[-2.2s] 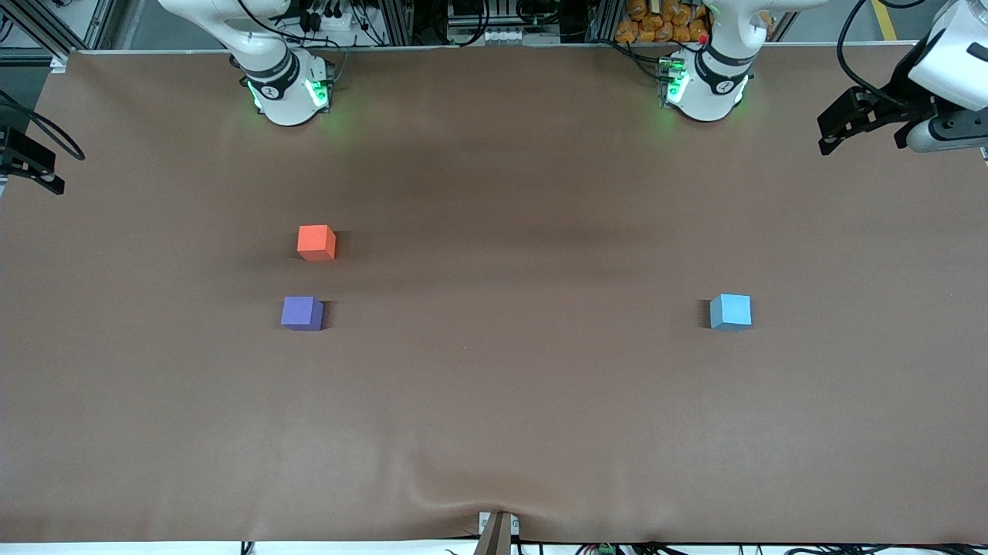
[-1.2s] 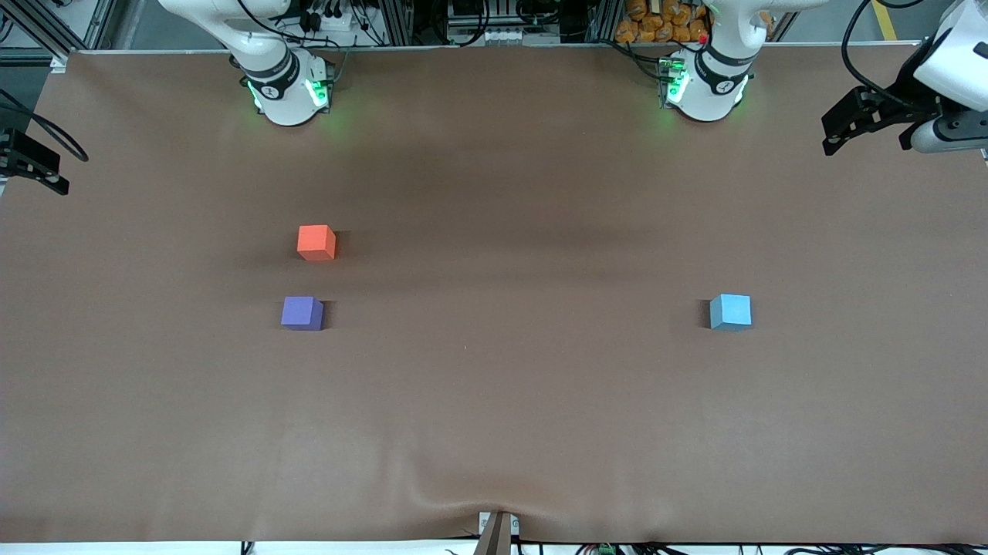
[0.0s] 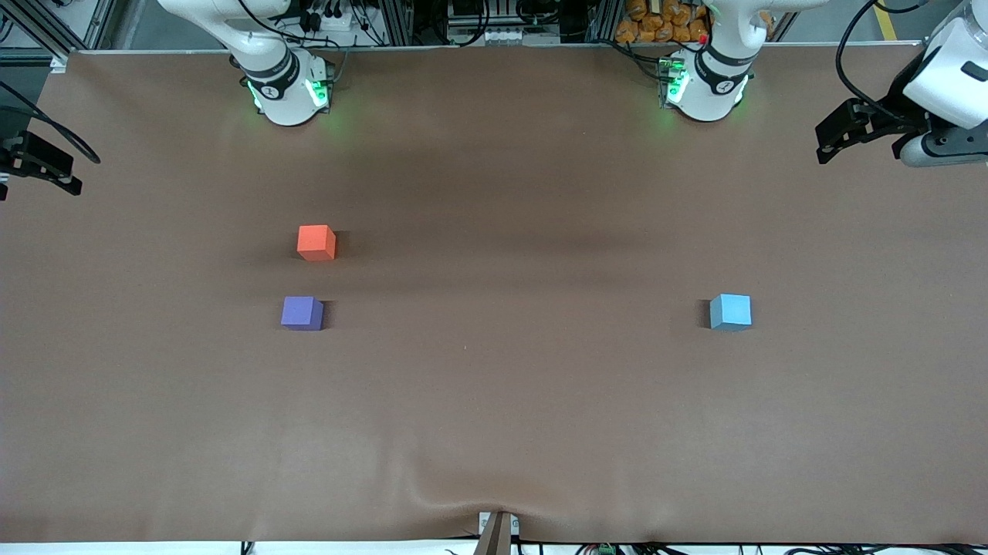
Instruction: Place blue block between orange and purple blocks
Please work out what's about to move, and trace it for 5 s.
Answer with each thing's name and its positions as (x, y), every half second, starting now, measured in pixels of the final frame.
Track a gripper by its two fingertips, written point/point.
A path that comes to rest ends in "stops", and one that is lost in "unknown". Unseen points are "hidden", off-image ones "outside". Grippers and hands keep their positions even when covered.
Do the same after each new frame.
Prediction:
light blue block: (730, 311) (730, 311) (730, 311) (730, 311) (730, 311) (730, 311) (730, 311) (730, 311) (730, 311) (724, 310) (650, 295)
robot's left gripper: (822, 158)/(892, 153) (819, 163)/(888, 157) (799, 201)/(862, 196) (779, 223)/(838, 219) (767, 227)/(824, 224) (743, 244)/(795, 242) (720, 267)/(766, 265) (722, 303)/(763, 299) (714, 315)/(755, 310) (710, 312)/(749, 309) (688, 312)/(713, 312)

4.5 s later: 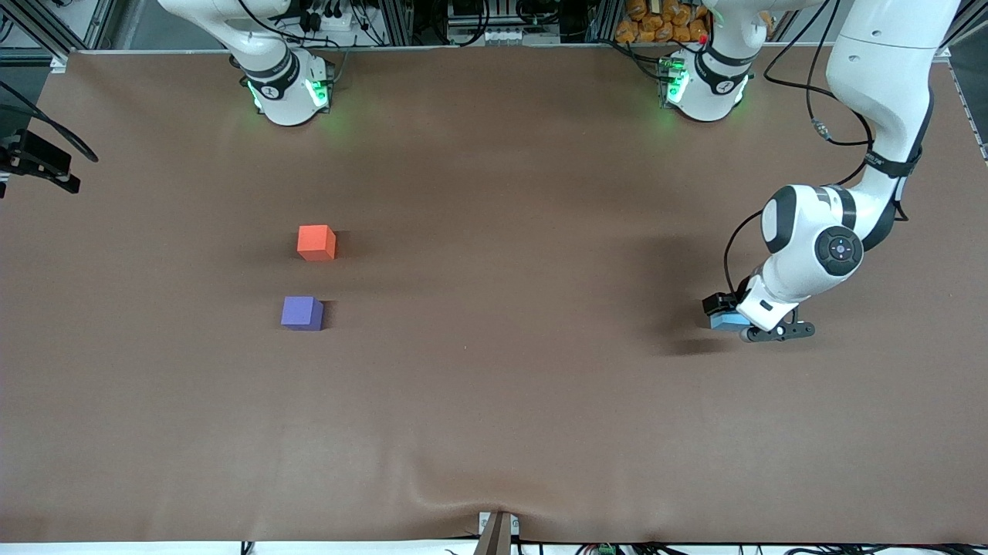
light blue block: (730, 311) (656, 296) (582, 281) (517, 268) (482, 259) (455, 252) (454, 248) (454, 247) (451, 252) stops
robot's left gripper: (710, 313)/(749, 309) (693, 312)/(717, 311) (591, 279)/(617, 285) (500, 256)/(525, 263) (452, 254)/(478, 257) (439, 242)/(465, 242) (439, 238)/(464, 238) (439, 238)/(463, 237) (436, 243)/(458, 243) (422, 248)/(460, 248) (449, 245)/(498, 238)
robot's right gripper: (7, 192)/(76, 188) (7, 192)/(76, 188) (7, 192)/(76, 187) (15, 197)/(83, 193) (66, 238)/(125, 233) (101, 257)/(158, 253) (175, 277)/(227, 277) (181, 280)/(232, 282) (184, 279)/(235, 281) (193, 276)/(244, 279) (230, 266)/(280, 273)

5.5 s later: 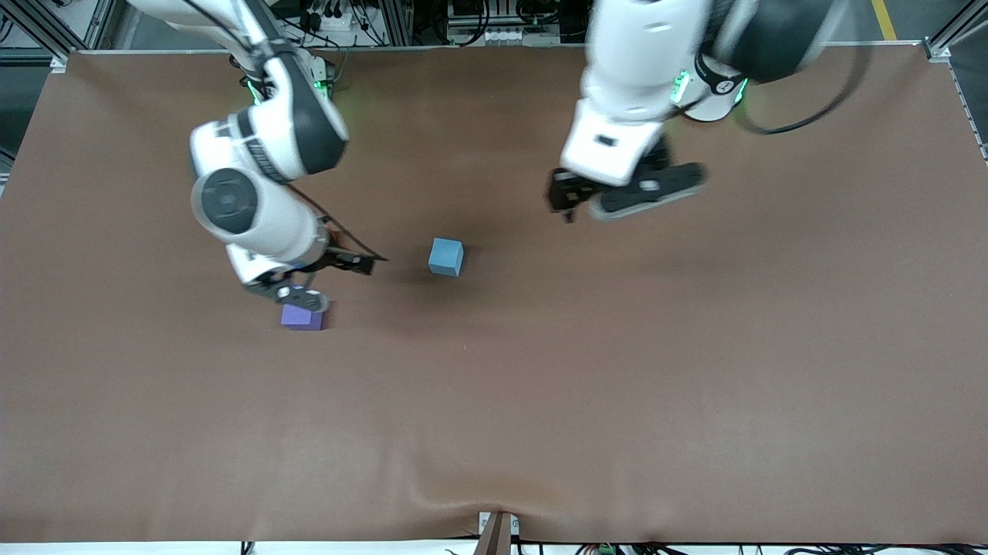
light blue block: (446, 257) (446, 257) (446, 257) (446, 257) (446, 257) (440, 259) (402, 265) (309, 280) (275, 281) (303, 272) (307, 273)
robot's left gripper: (572, 217)/(630, 199) (742, 195)/(806, 179) (832, 173)/(896, 161) (832, 184)/(897, 174) (828, 185)/(893, 175) (811, 182)/(877, 175) (818, 189)/(882, 180) (824, 184)/(889, 175) (821, 180)/(887, 172) (834, 179)/(900, 170) (866, 178)/(934, 168)
robot's right gripper: (320, 255)/(365, 268) (390, 245)/(431, 258) (419, 246)/(458, 257) (427, 249)/(465, 258) (432, 252)/(462, 258) (435, 255)/(458, 259) (389, 260)/(413, 264) (301, 273)/(326, 272) (246, 281)/(271, 278) (290, 269)/(313, 267) (291, 269)/(314, 269)

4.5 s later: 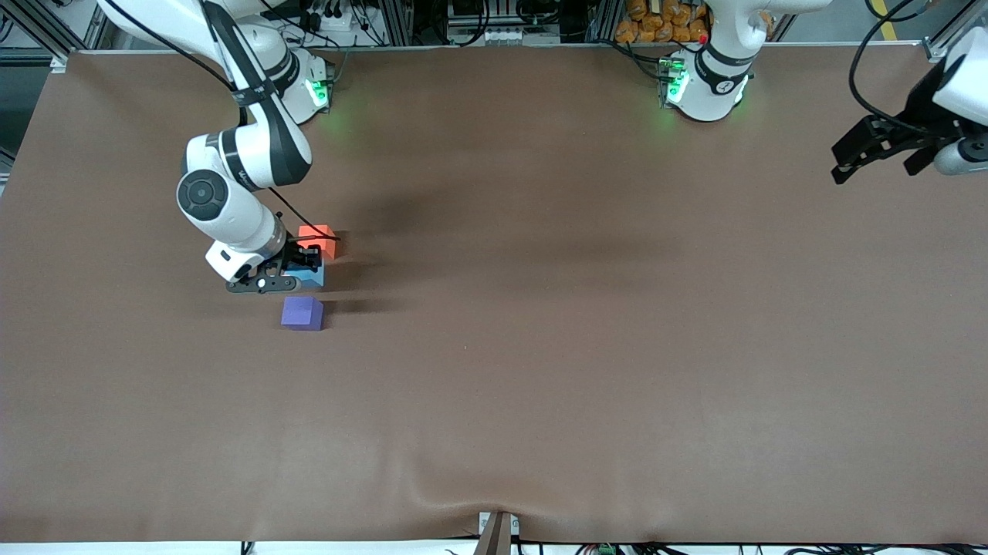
robot's left gripper: (837, 179)/(904, 170) (869, 178)/(937, 168) (870, 176)/(937, 166) (867, 171)/(934, 161) (864, 171)/(931, 161) (858, 170)/(926, 161) (859, 169)/(928, 160) (847, 168)/(916, 161) stops
robot's right gripper: (290, 269)/(313, 268) (291, 269)/(314, 270) (296, 277)/(318, 278) (291, 278)/(320, 279) (273, 264)/(314, 269) (223, 255)/(274, 266) (96, 246)/(157, 257) (69, 212)/(137, 217) (81, 197)/(146, 197) (67, 187)/(136, 186) (61, 187)/(126, 186)

